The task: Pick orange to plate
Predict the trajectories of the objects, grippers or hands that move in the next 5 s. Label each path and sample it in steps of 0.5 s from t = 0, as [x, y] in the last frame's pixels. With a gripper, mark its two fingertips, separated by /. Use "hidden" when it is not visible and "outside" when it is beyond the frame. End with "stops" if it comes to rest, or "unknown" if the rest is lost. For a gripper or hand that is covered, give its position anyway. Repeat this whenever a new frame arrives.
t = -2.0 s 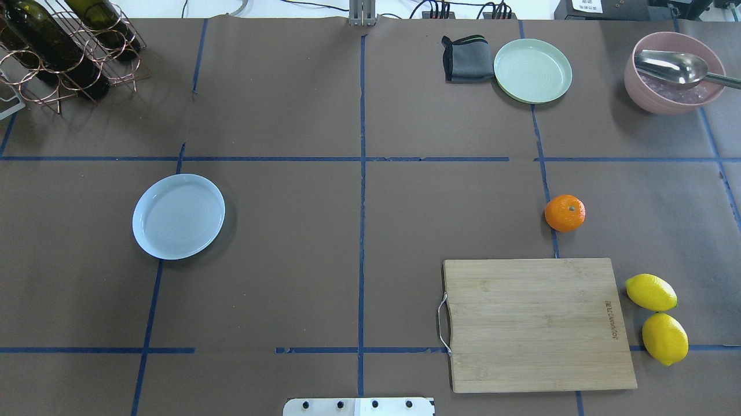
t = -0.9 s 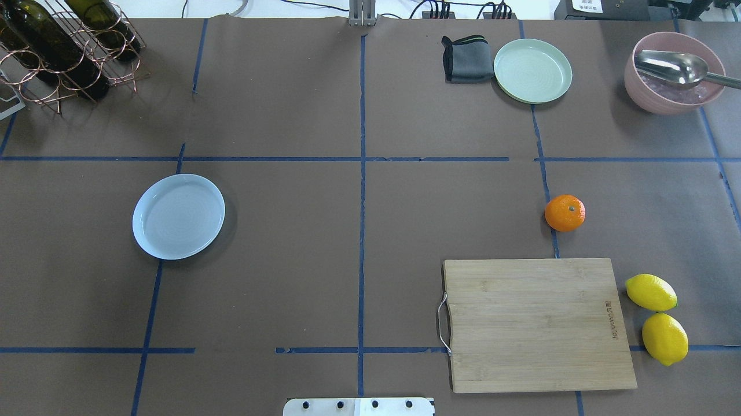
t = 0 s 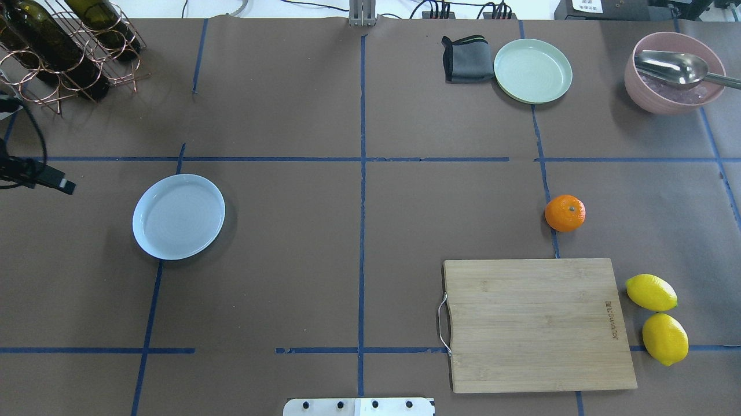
light blue plate: [178, 216] [178, 216] [178, 216] [178, 216] [179, 216] [220, 209] [314, 182] [351, 201] [365, 211] stops
robot's left gripper: [35, 184]/[69, 190] [91, 212]/[128, 213] [111, 215]/[145, 216] [122, 220]/[151, 221] [137, 222]/[152, 222] [173, 206]/[174, 206] [270, 192]/[271, 192] [317, 211]/[318, 210] [320, 219]/[328, 217] [309, 215]/[339, 205] [304, 212]/[334, 202]
robot's right gripper: outside outside outside outside outside outside outside outside [739, 182]/outside [676, 188]/[712, 178] [583, 200]/[622, 199]

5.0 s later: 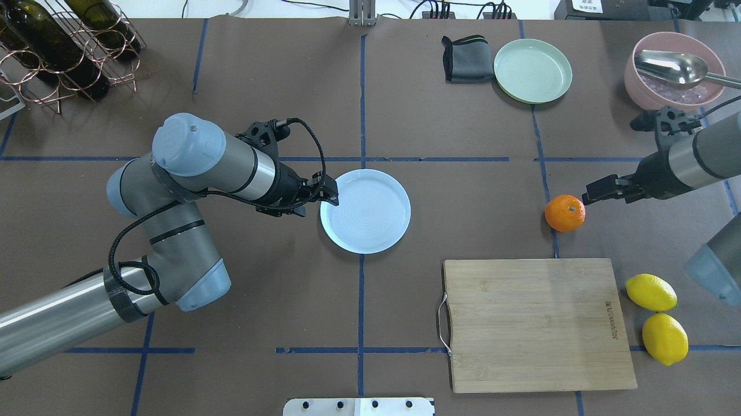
orange: [565, 213] [565, 213] [565, 213] [565, 213] [565, 213] [541, 207] [488, 195] [402, 187] [378, 195] [371, 203] [369, 204]
robot's left gripper: [305, 212]/[335, 202] [300, 213]/[331, 203] [300, 213]/[330, 203] [299, 213]/[329, 203] [299, 213]/[329, 203] [300, 212]/[331, 202] [299, 200]/[330, 189] [275, 186]/[305, 174] [268, 182]/[299, 169] stops
robot's right gripper: [586, 200]/[625, 198] [563, 199]/[603, 199] [552, 204]/[591, 203] [547, 211]/[586, 209] [540, 208]/[578, 206] [542, 209]/[572, 207] [485, 188]/[516, 192] [381, 177]/[413, 187] [360, 185]/[391, 194] [356, 194]/[388, 203] [353, 196]/[384, 204]

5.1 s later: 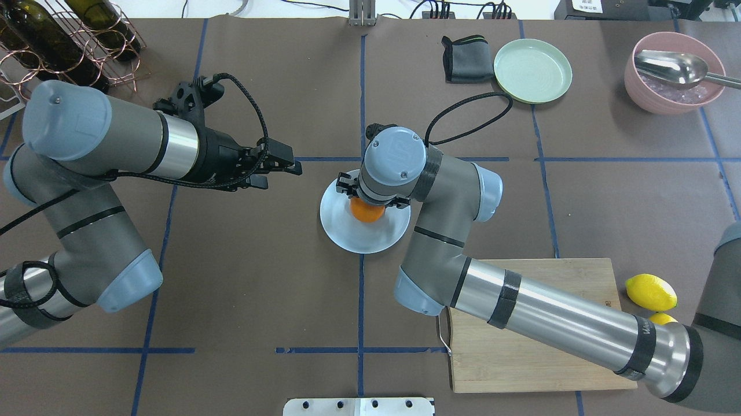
robot's left gripper: [268, 183]/[299, 170] [268, 182]/[299, 169] [263, 174]/[294, 160] [234, 172]/[264, 162] [113, 147]/[143, 152] outside outside outside outside stops
robot's right gripper: [353, 197]/[384, 205] [342, 194]/[382, 204] [374, 188]/[415, 200] [468, 162]/[510, 173] [615, 148]/[656, 149] [737, 140]/outside outside outside outside outside outside

